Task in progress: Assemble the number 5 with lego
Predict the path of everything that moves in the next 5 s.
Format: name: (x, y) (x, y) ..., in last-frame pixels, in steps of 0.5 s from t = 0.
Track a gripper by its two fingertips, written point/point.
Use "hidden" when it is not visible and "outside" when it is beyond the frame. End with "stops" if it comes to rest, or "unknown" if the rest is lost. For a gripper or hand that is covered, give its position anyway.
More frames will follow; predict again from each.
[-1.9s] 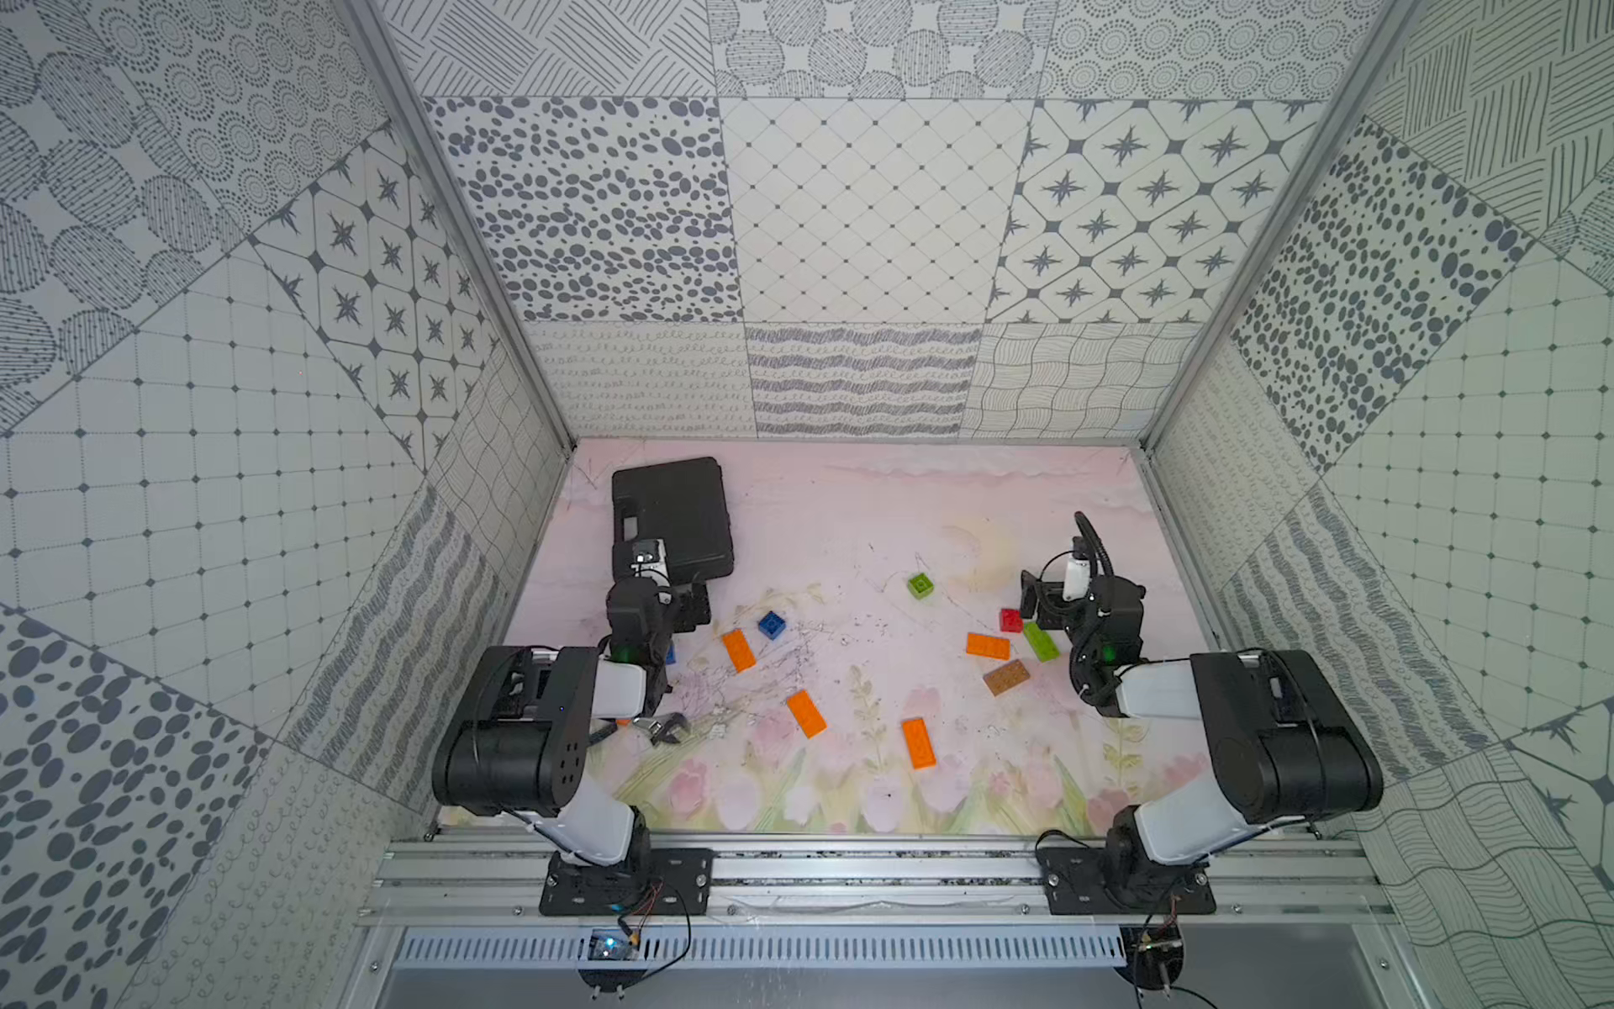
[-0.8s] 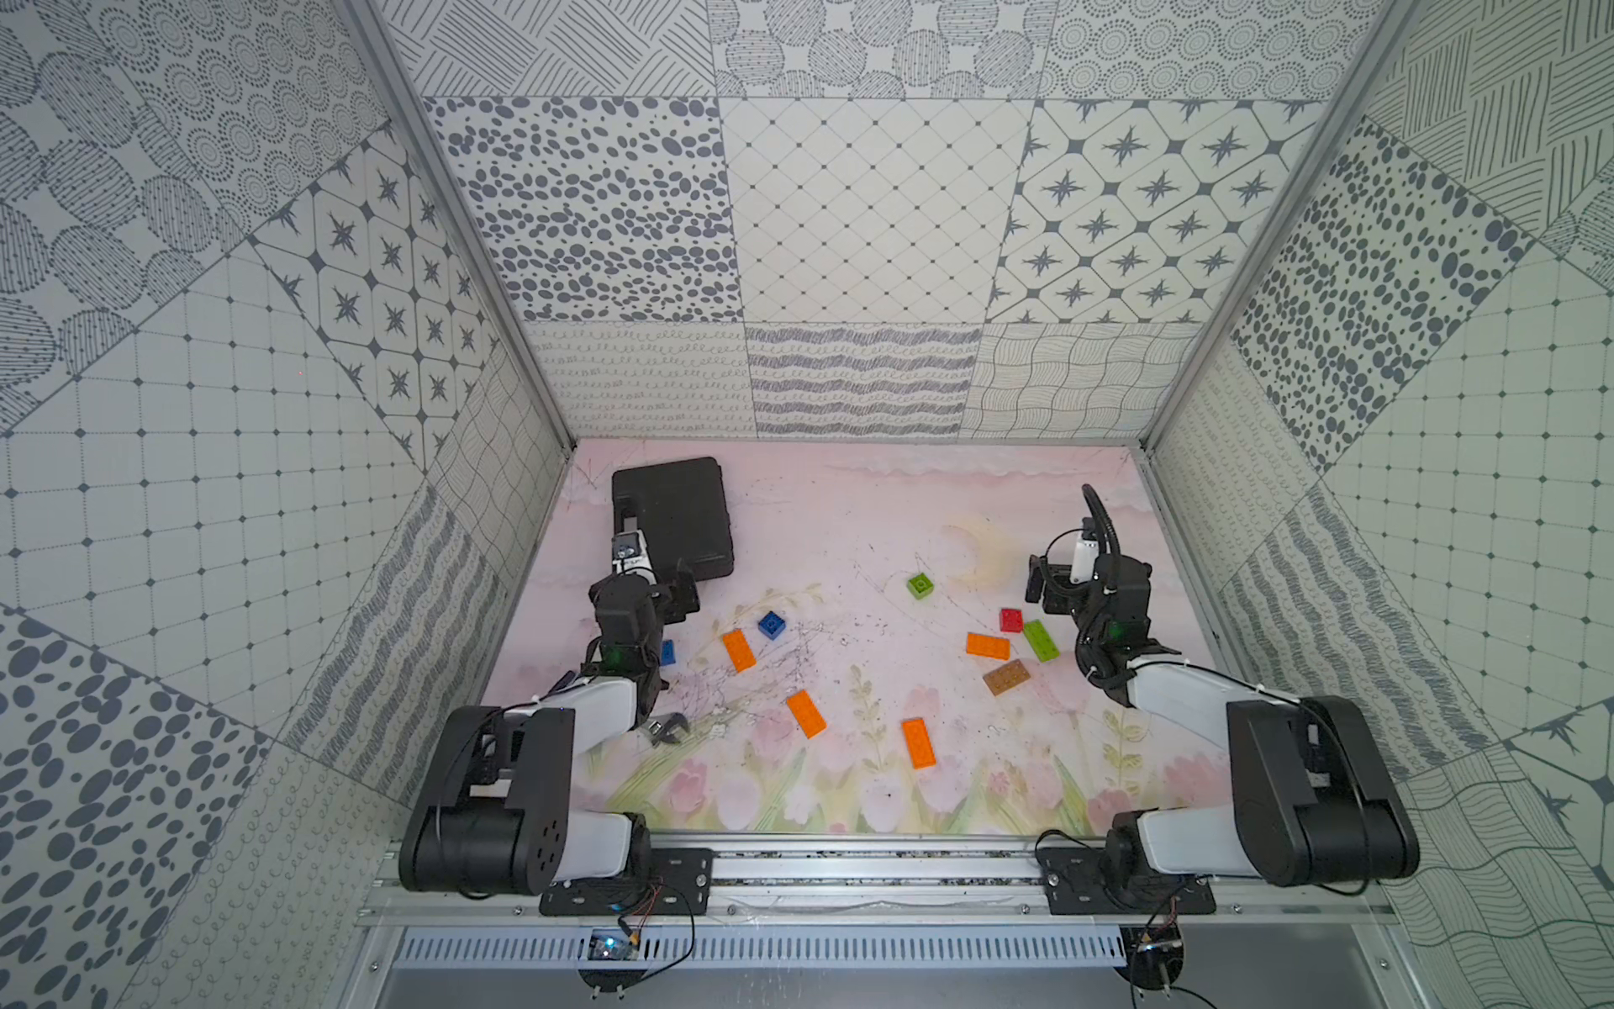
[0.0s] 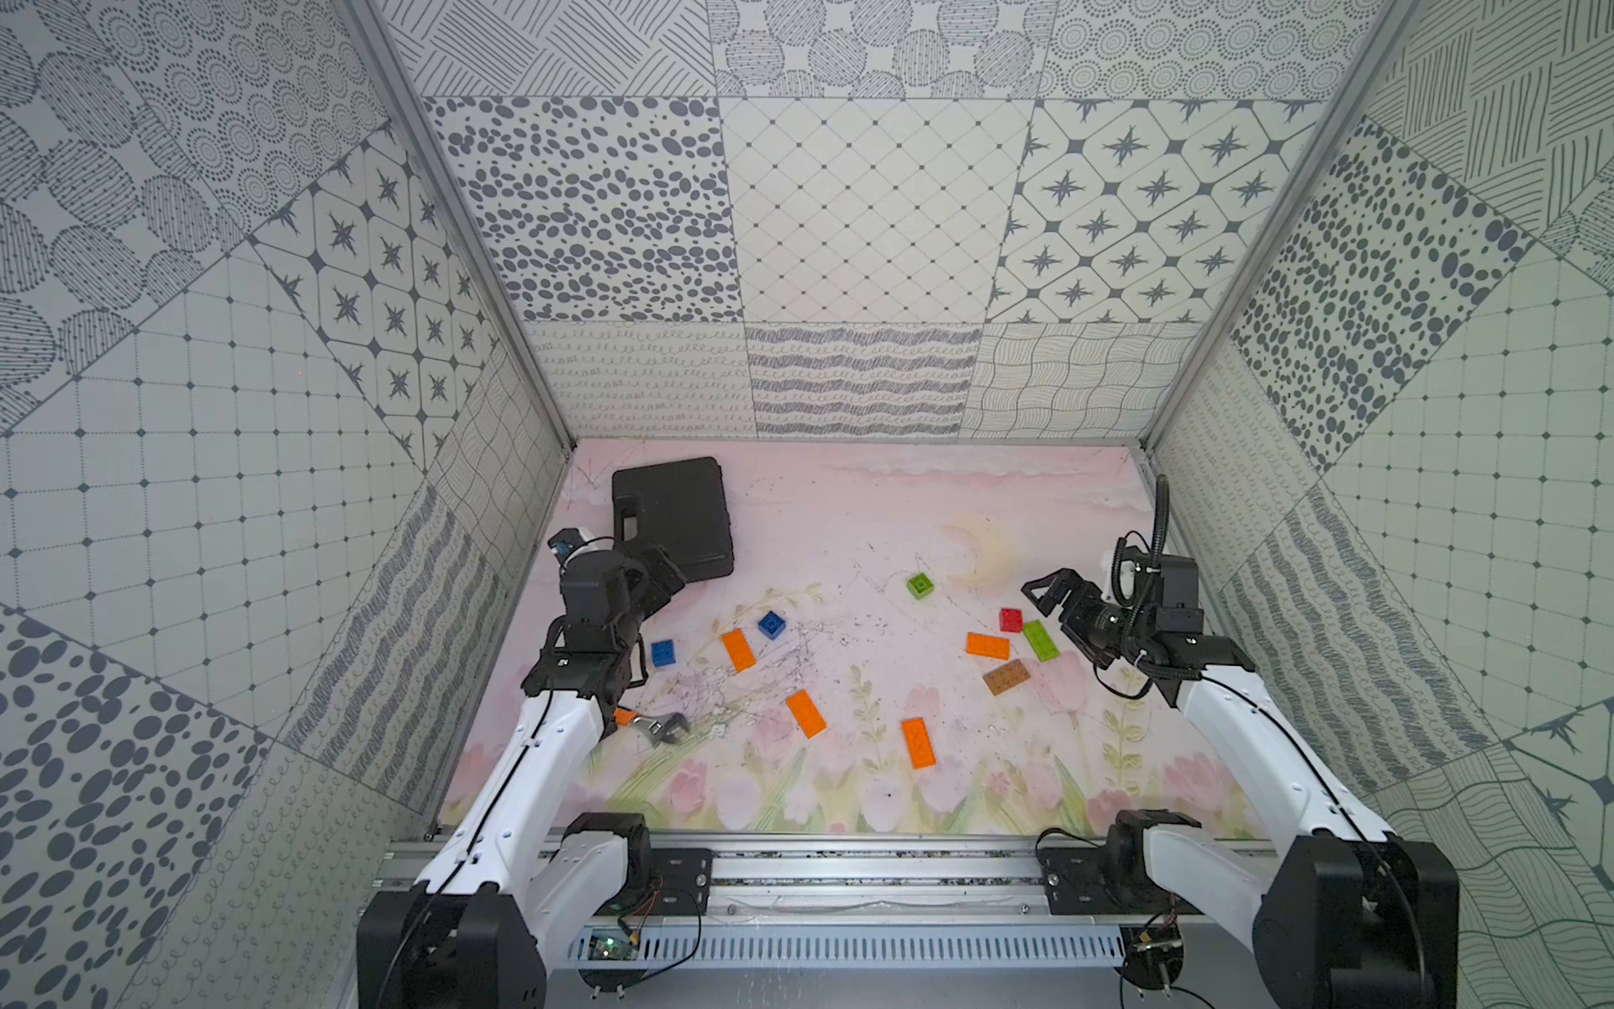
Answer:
orange long lego brick: (918, 742) (918, 742) (918, 742) (904, 740) (864, 737) (832, 734) stops
brown long lego brick: (1006, 676) hidden hidden hidden hidden hidden hidden (996, 684) (989, 695) (983, 704) (975, 711)
robot's left gripper: (612, 588)/(664, 550) (699, 630)/(742, 595) (784, 674)/(836, 661) (786, 674)/(842, 666) (749, 656)/(810, 648) (750, 661)/(811, 653) (838, 673)/(897, 675) (878, 682)/(937, 689) (865, 669)/(925, 676) (856, 665)/(916, 672) (845, 670)/(905, 677)
robot's right gripper: (1026, 586)/(1063, 624) (956, 666)/(1005, 691) (931, 713)/(975, 724) (900, 725)/(936, 729) (864, 748)/(898, 751) (840, 700)/(871, 707) (988, 643)/(1029, 659) (973, 653)/(1011, 666) (960, 676)/(1003, 682) (950, 687)/(999, 688) (939, 713)/(989, 709)

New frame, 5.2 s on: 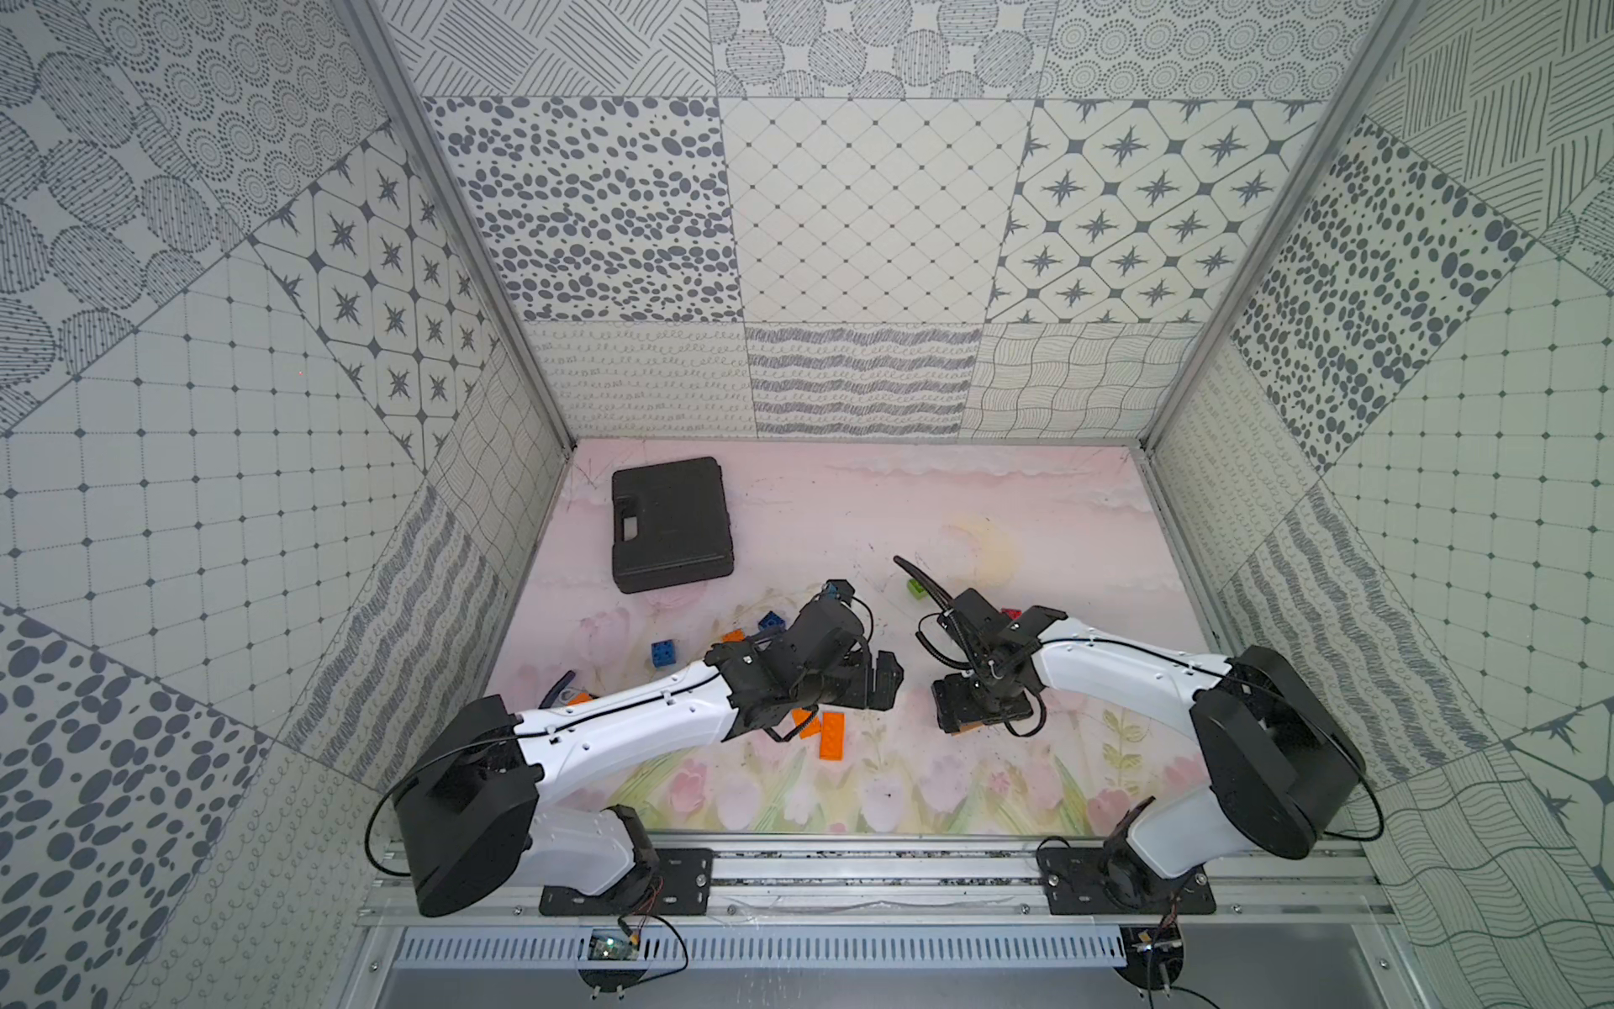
brown long lego brick: (971, 714) (937, 701) (902, 688) stops
red square lego brick: (1011, 618) hidden hidden hidden (1011, 618) (1011, 618) (1011, 618) (1011, 617) (1010, 616) (997, 623) (940, 659)
robot's left gripper: (842, 669)/(903, 676) (828, 668)/(889, 673) (796, 666)/(858, 669) (781, 665)/(844, 667) (794, 660)/(857, 665) (860, 644)/(920, 655) (891, 642)/(950, 653) (893, 645)/(952, 656) (895, 647)/(953, 658) (887, 651)/(946, 663) (839, 661)/(900, 671)
robot's right gripper: (940, 724)/(988, 716) (933, 718)/(975, 713) (879, 685)/(920, 689) (874, 686)/(920, 690) (922, 625)/(971, 636) (997, 604)/(1031, 613) (995, 609)/(1024, 615) (998, 611)/(1024, 615) (1001, 613)/(1020, 616) (995, 603)/(1014, 606) (923, 651)/(943, 651)

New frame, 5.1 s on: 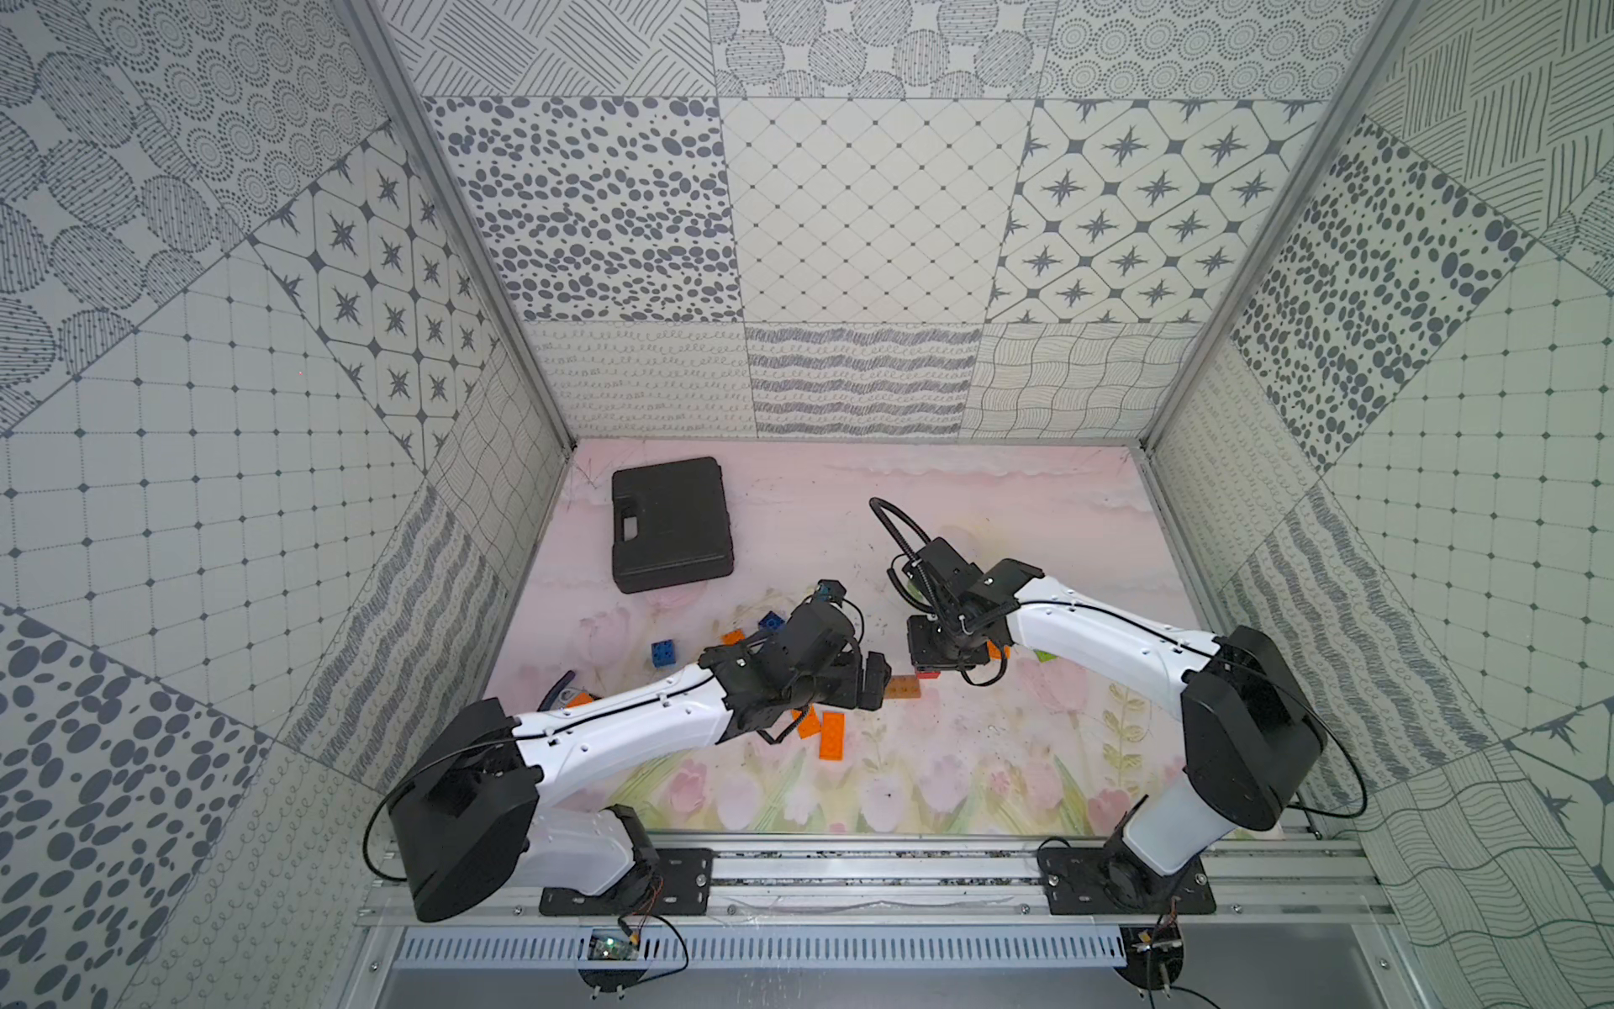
robot's right gripper: (916, 658)/(936, 658) (907, 676)/(927, 676) stops

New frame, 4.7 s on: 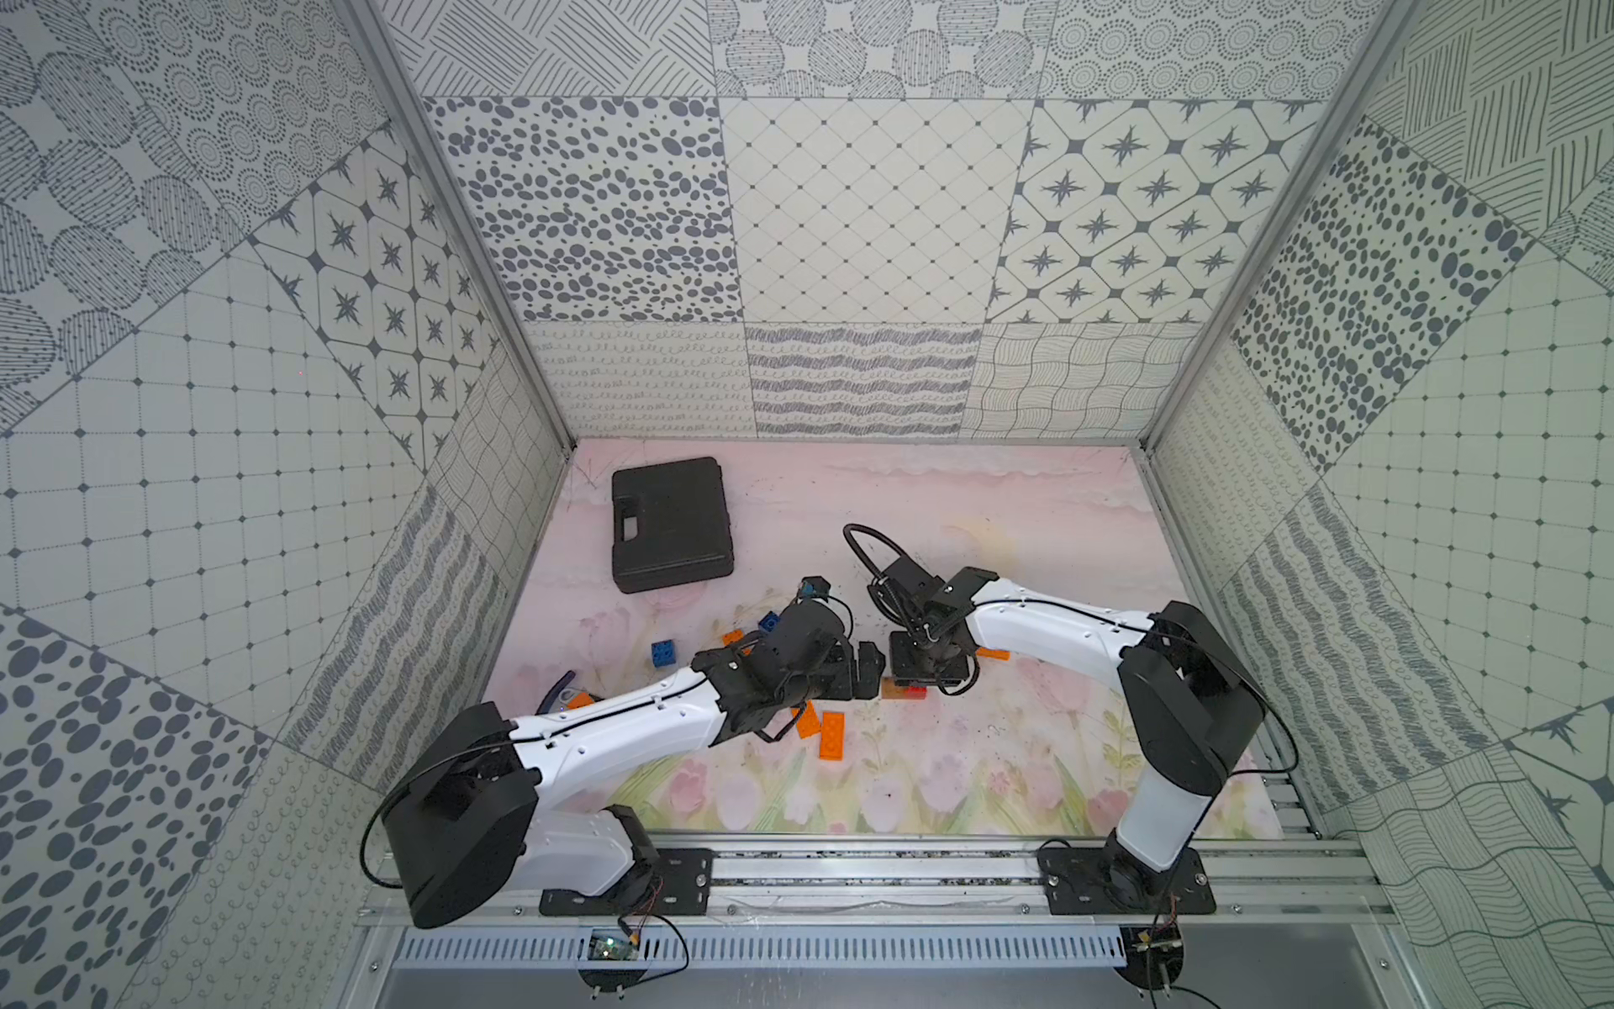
robot's left gripper: (824, 660)/(884, 662) (824, 662)/(883, 663) (819, 664)/(878, 666) (818, 660)/(878, 662) (817, 661)/(877, 663) (821, 658)/(880, 661) (857, 651)/(917, 659) stops
robot's right gripper: (899, 680)/(927, 680) (904, 681)/(924, 681) (904, 681)/(924, 681) (907, 679)/(926, 679) (904, 678)/(927, 679) (907, 653)/(955, 656) (973, 640)/(1031, 657) (961, 637)/(1018, 654) (955, 641)/(1007, 652) (966, 645)/(1005, 653) (968, 654)/(1008, 661)

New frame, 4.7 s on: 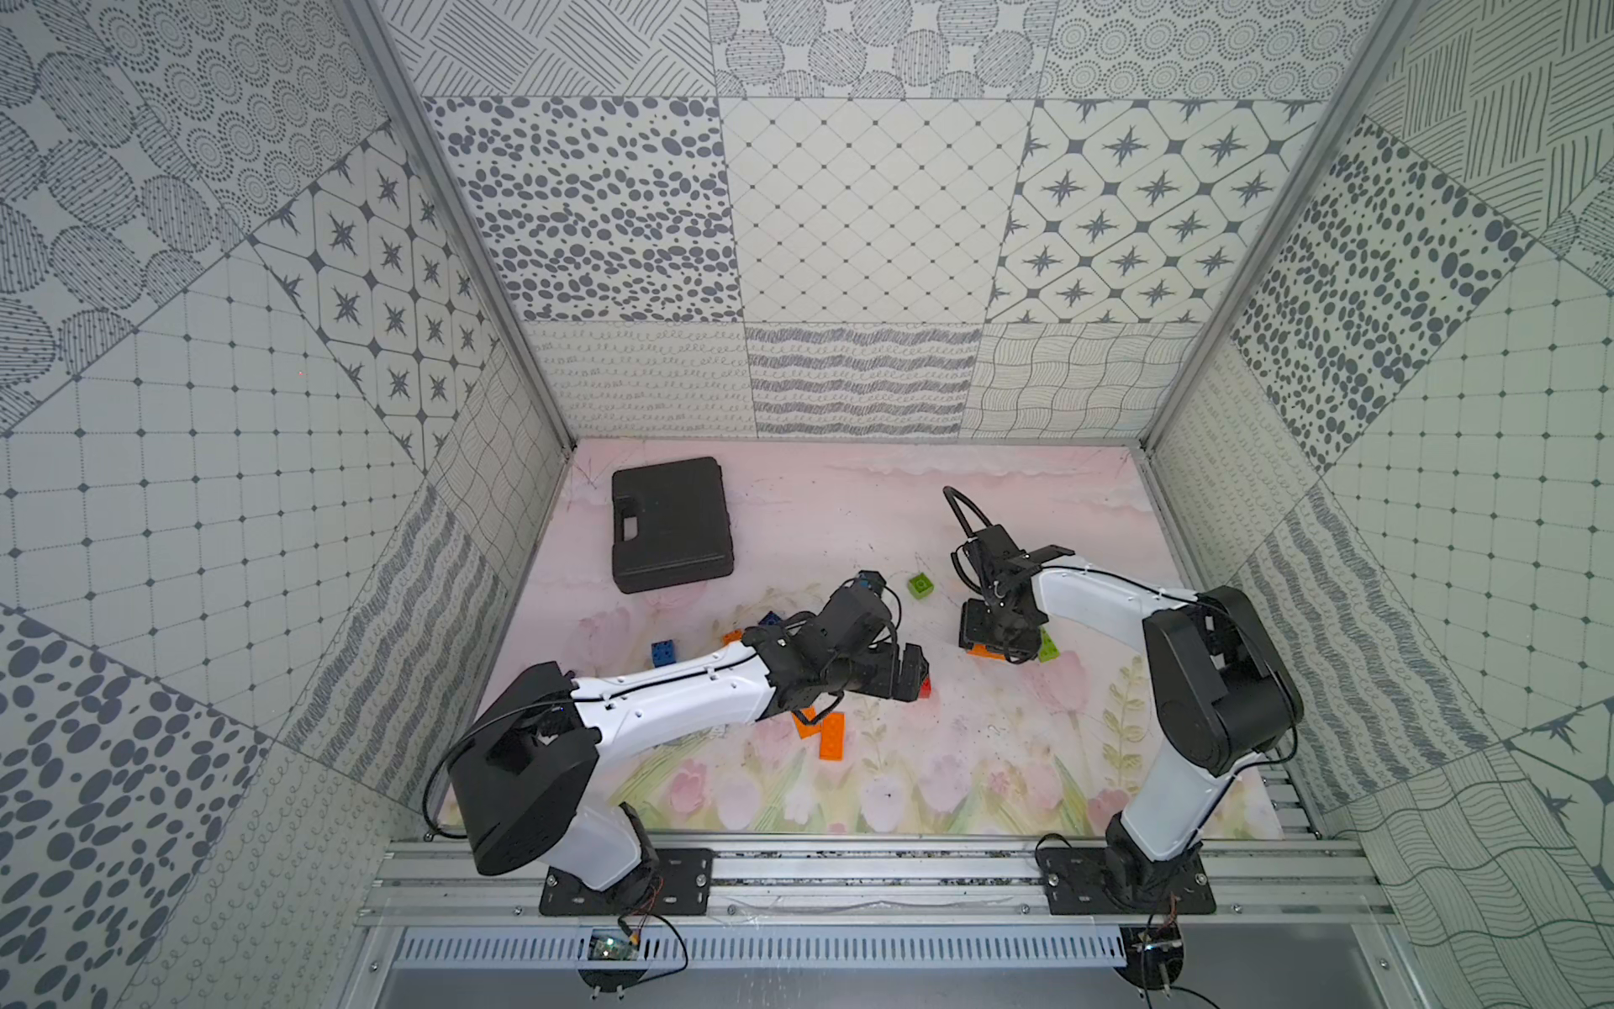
orange long lego brick: (989, 646) hidden hidden hidden (923, 732) stops
green square lego brick: (920, 585) (920, 585) (920, 585) (920, 585) (920, 585) (920, 585) (921, 586) (925, 589) (928, 593) (930, 604) (925, 648)
robot's left gripper: (868, 659)/(928, 670) (852, 659)/(912, 670) (805, 679)/(865, 682) (791, 674)/(852, 673) (791, 675)/(852, 674) (812, 661)/(874, 663) (840, 643)/(901, 647) (838, 644)/(898, 646) (836, 648)/(895, 650) (832, 644)/(892, 646) (846, 650)/(893, 676)
robot's right gripper: (966, 645)/(1006, 653) (960, 670)/(1001, 675) (919, 739)/(962, 739) (905, 733)/(948, 734) (898, 730)/(950, 730) (932, 649)/(976, 659) (919, 601)/(954, 607) (904, 582)/(937, 579) (906, 582)/(930, 578) (919, 594)/(939, 594) (913, 636)/(931, 643)

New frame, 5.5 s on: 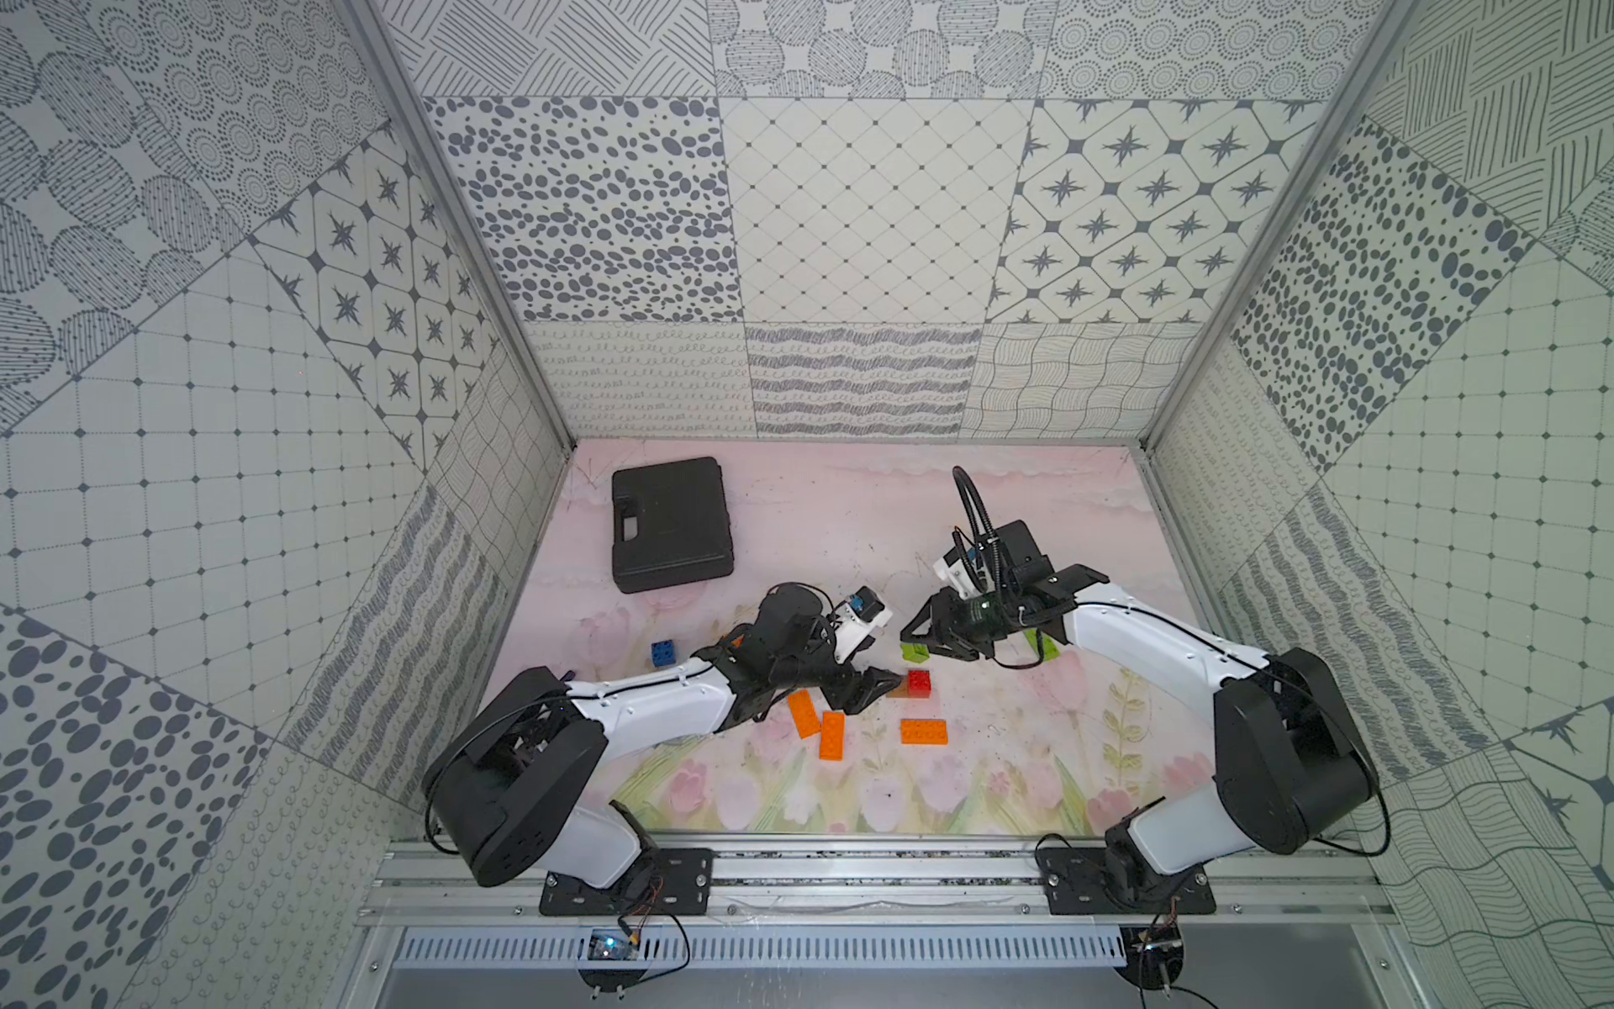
green square lego brick: (913, 648) (904, 648) (899, 649) (896, 646) (898, 631) hidden hidden (984, 724) stops
robot's left gripper: (875, 644)/(900, 682) (891, 638)/(908, 675) (899, 643)/(907, 664) (891, 646)/(899, 668) (894, 642)/(909, 655) (949, 705)/(970, 713) (981, 728)/(1004, 733) (978, 734)/(1001, 738) (978, 734)/(1001, 738) (965, 730)/(999, 737) (947, 702)/(981, 710)
robot's right gripper: (902, 636)/(918, 646) (892, 634)/(906, 645) (890, 635)/(904, 646) (896, 627)/(919, 645) (969, 625)/(1005, 650) (1041, 660)/(1081, 698) (1050, 665)/(1088, 707) (1047, 667)/(1093, 714) (1042, 672)/(1086, 719) (1049, 677)/(1094, 724) (1029, 691)/(1063, 723)

